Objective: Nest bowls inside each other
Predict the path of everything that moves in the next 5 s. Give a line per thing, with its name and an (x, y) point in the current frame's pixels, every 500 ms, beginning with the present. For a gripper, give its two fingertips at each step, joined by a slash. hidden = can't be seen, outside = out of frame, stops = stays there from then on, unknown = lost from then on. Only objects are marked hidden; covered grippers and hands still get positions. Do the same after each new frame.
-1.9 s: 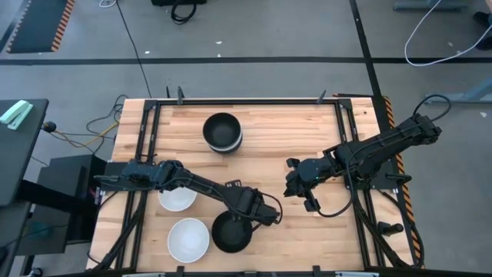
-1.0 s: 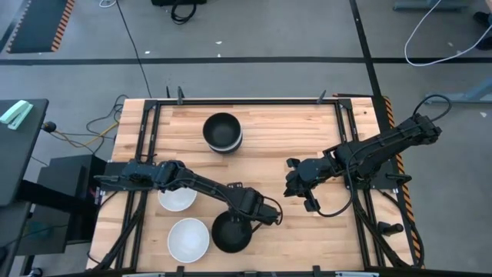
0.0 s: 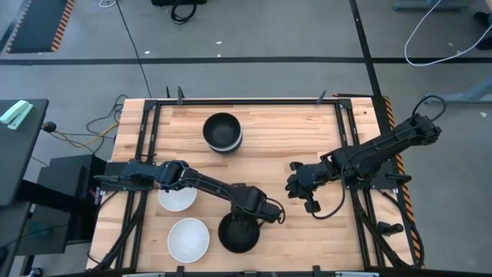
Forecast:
black bowl: (238, 232) (235, 229) (241, 204) (242, 156) (233, 120) (228, 117) (222, 125) (218, 128) stops
robot's left gripper: (237, 211)/(237, 212) (235, 208)/(235, 208) (241, 185)/(241, 185) (237, 136)/(237, 136) (222, 105)/(222, 105) (217, 107)/(218, 108) (208, 113)/(208, 113) (202, 122)/(203, 122) (208, 117)/(208, 117) (207, 119)/(209, 121) (214, 107)/(218, 111)

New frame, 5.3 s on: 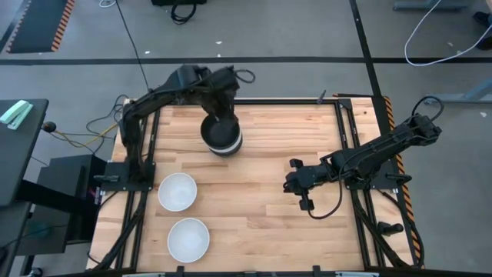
white bowl: (178, 192) (178, 192) (178, 192) (178, 192) (177, 192) (177, 193) (170, 190) (164, 187) (163, 185) (163, 185) (165, 181)
robot's left gripper: (224, 112)/(228, 117) (230, 162)/(232, 167) (205, 201)/(208, 206) (193, 206)/(196, 209) (193, 198)/(195, 200) (197, 199)/(198, 201) (189, 197)/(190, 199) (182, 194)/(184, 196) (179, 189)/(182, 193) (179, 190)/(183, 194) (171, 192)/(174, 195)
robot's right gripper: (285, 192)/(284, 192) (284, 192)/(284, 192) (284, 193)/(283, 192) (284, 193)/(284, 193) (287, 201)/(287, 200) (287, 202)/(287, 201) (287, 202)/(287, 201) (287, 202)/(287, 201) (287, 202)/(287, 201) (287, 202)/(287, 201) (289, 206)/(289, 205)

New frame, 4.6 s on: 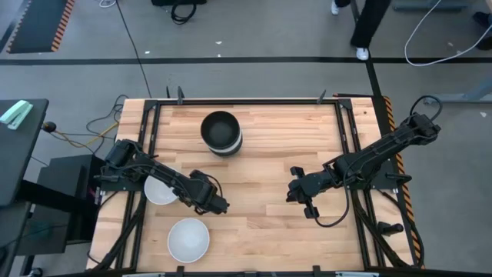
white bowl: (163, 185) (166, 180) (165, 177) (172, 168) (186, 150) (200, 128) (211, 116) (217, 118) (222, 120) (225, 122) (220, 120)
robot's left gripper: (180, 191)/(184, 195) (173, 193)/(176, 196) (178, 189)/(178, 190) (179, 181)/(179, 181) (203, 161)/(203, 162) (214, 138)/(214, 139) (219, 131)/(219, 132) (221, 134)/(221, 135) (231, 135)/(232, 135) (232, 137)/(232, 137) (227, 137)/(227, 138)
robot's right gripper: (287, 202)/(287, 201) (289, 206)/(289, 205) (289, 206)/(289, 205) (289, 206)/(289, 205) (288, 205)/(288, 204) (288, 205)/(288, 204) (287, 202)/(287, 202) (283, 193)/(283, 192) stops

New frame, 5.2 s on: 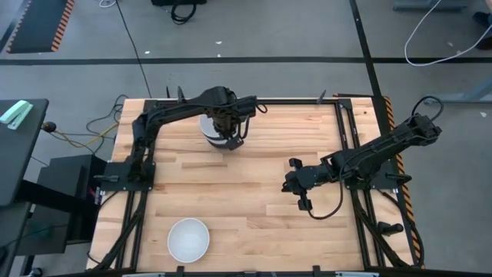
white bowl: (188, 240) (188, 240) (188, 240) (188, 240) (188, 240) (188, 240) (188, 240) (188, 240) (191, 239) (202, 236) (202, 226)
robot's left gripper: (226, 134)/(227, 136) (225, 127)/(226, 129) (226, 124)/(230, 130) (222, 119)/(228, 127) (225, 153)/(230, 162) (206, 201)/(211, 210) (192, 225)/(197, 233) (187, 214)/(192, 222) (191, 216)/(195, 223) (195, 218)/(195, 219) (195, 208)/(195, 208)
robot's right gripper: (282, 191)/(282, 191) (282, 191)/(282, 191) (284, 191)/(284, 190) (282, 192)/(282, 192) (277, 196)/(277, 196) (276, 196)/(275, 195) (277, 196)/(276, 195) (278, 199)/(277, 198) (278, 200)/(278, 198) (279, 202)/(278, 200) (280, 205)/(280, 203)

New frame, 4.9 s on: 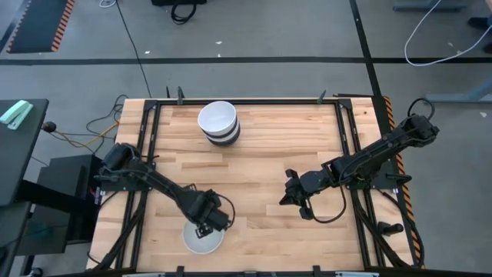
white bowl: (204, 232) (210, 203) (225, 169) (222, 134) (220, 99) (220, 95) (220, 99) (220, 109) (217, 110) (214, 113) (214, 116)
robot's left gripper: (197, 212)/(197, 212) (202, 188)/(202, 188) (217, 137)/(217, 137) (206, 91)/(206, 91) (202, 80)/(202, 80) (207, 86)/(207, 86) (204, 89)/(204, 89) (207, 93)/(207, 93) (199, 107)/(199, 107) stops
robot's right gripper: (280, 205)/(280, 203) (281, 202)/(280, 201) (281, 202)/(281, 201) (280, 201)/(280, 201) (279, 197)/(279, 197) (279, 197)/(279, 197) (280, 197)/(280, 197) (280, 197)/(280, 197) stops

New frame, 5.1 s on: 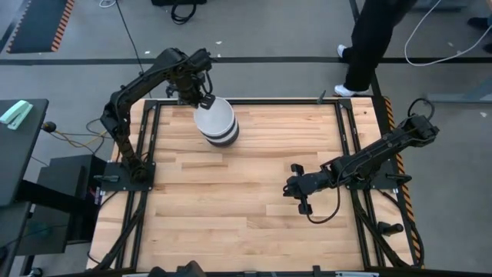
robot's left gripper: (197, 107)/(198, 108) (201, 103)/(203, 104) (199, 98)/(205, 101) (196, 96)/(202, 99) (203, 102)/(205, 103) (204, 101)/(205, 102) (218, 91)/(218, 91) (244, 109)/(244, 109) (243, 133)/(243, 133) (208, 138)/(208, 138) (195, 142)/(195, 142)
robot's right gripper: (284, 195)/(284, 195) (283, 195)/(283, 195) (283, 196)/(283, 195) (283, 196)/(283, 195) (283, 196)/(283, 195) (283, 196)/(283, 195) (275, 185)/(275, 185) (291, 151)/(291, 151) (311, 136)/(311, 136) (335, 136)/(335, 136) (336, 137)/(336, 137)

